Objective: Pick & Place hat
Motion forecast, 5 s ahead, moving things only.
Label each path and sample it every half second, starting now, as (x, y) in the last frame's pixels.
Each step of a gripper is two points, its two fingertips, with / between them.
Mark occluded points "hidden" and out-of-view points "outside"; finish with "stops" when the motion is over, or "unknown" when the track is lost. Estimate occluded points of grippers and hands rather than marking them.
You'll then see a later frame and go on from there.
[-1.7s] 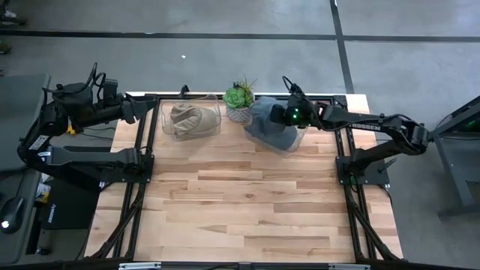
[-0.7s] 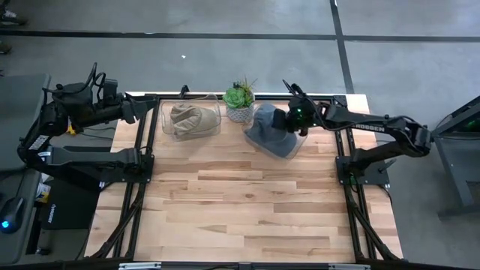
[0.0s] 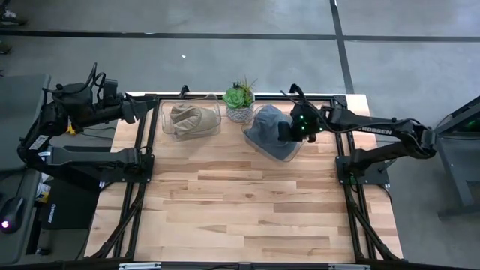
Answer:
blue baseball cap: (271, 133) (272, 135) (273, 136) (274, 136) (275, 136) (275, 136) (273, 139) (270, 144) stops
clear plastic container: (274, 133) (273, 136) (273, 137) (273, 137) (274, 137) (274, 137) (272, 139) (269, 143) stops
robot's right gripper: (278, 140)/(281, 140) (281, 155)/(284, 155) (285, 155)/(288, 154) (292, 134)/(293, 133) (300, 124)/(301, 124) (289, 118)/(289, 118) (280, 127)/(280, 127) (273, 135)/(273, 135) (270, 133)/(270, 133) (273, 142)/(275, 136) (265, 142)/(273, 132)

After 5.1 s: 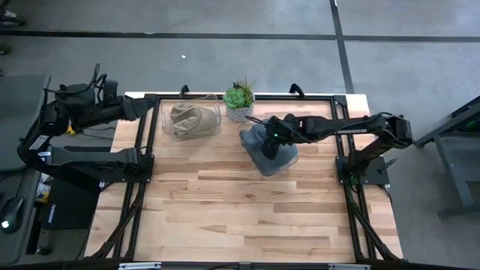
clear plastic container: (269, 144) (268, 144) (268, 144) (268, 144) (273, 143) (276, 141) stops
robot's right gripper: (264, 142)/(272, 133) (267, 136)/(267, 136) (266, 131)/(266, 131) (266, 138)/(266, 138) (272, 142)/(272, 142) (276, 142)/(276, 142) (277, 138)/(278, 137) (278, 136)/(278, 136) (275, 137)/(282, 133) (273, 131)/(274, 130) (251, 141)/(251, 141)

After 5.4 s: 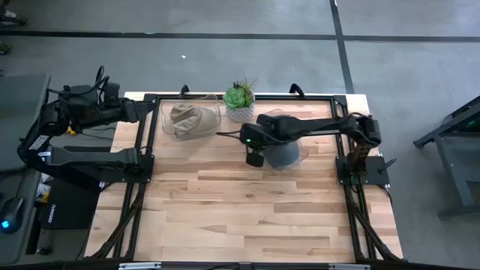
robot's left gripper: (152, 103)/(159, 104) (152, 103)/(159, 104) (152, 104)/(159, 106) (152, 103)/(159, 105) (152, 103)/(159, 105) (152, 104)/(159, 106) (152, 104)/(159, 106) (152, 104)/(159, 106) (152, 104)/(159, 106) (142, 104)/(146, 106) (155, 125)/(155, 125)
robot's right gripper: (251, 143)/(251, 143) (261, 136)/(261, 136) (262, 137)/(262, 137) (260, 137)/(260, 137) (275, 124)/(275, 124) (292, 121)/(292, 121) (286, 125)/(286, 125) (283, 128)/(283, 128) (287, 120)/(287, 120) (297, 119)/(297, 119) (293, 128)/(293, 128)

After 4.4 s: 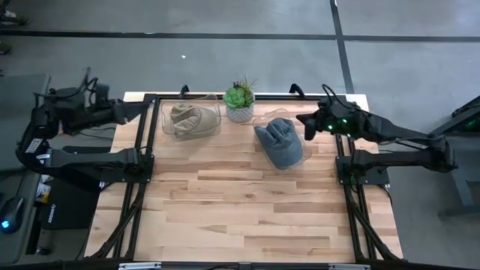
robot's left gripper: (147, 103)/(152, 105) (150, 121)/(150, 121) (175, 132)/(174, 131) (190, 138)/(186, 137) (191, 138)/(190, 138) (192, 143)/(190, 145) stops
robot's right gripper: (295, 117)/(295, 117) (292, 128)/(292, 128) (292, 129)/(292, 129) (280, 136)/(280, 136) (275, 138)/(275, 138) (284, 140)/(284, 140) (291, 141)/(291, 141) (296, 139)/(296, 139) (303, 143)/(303, 143) (303, 149)/(303, 149) (303, 149)/(303, 149)

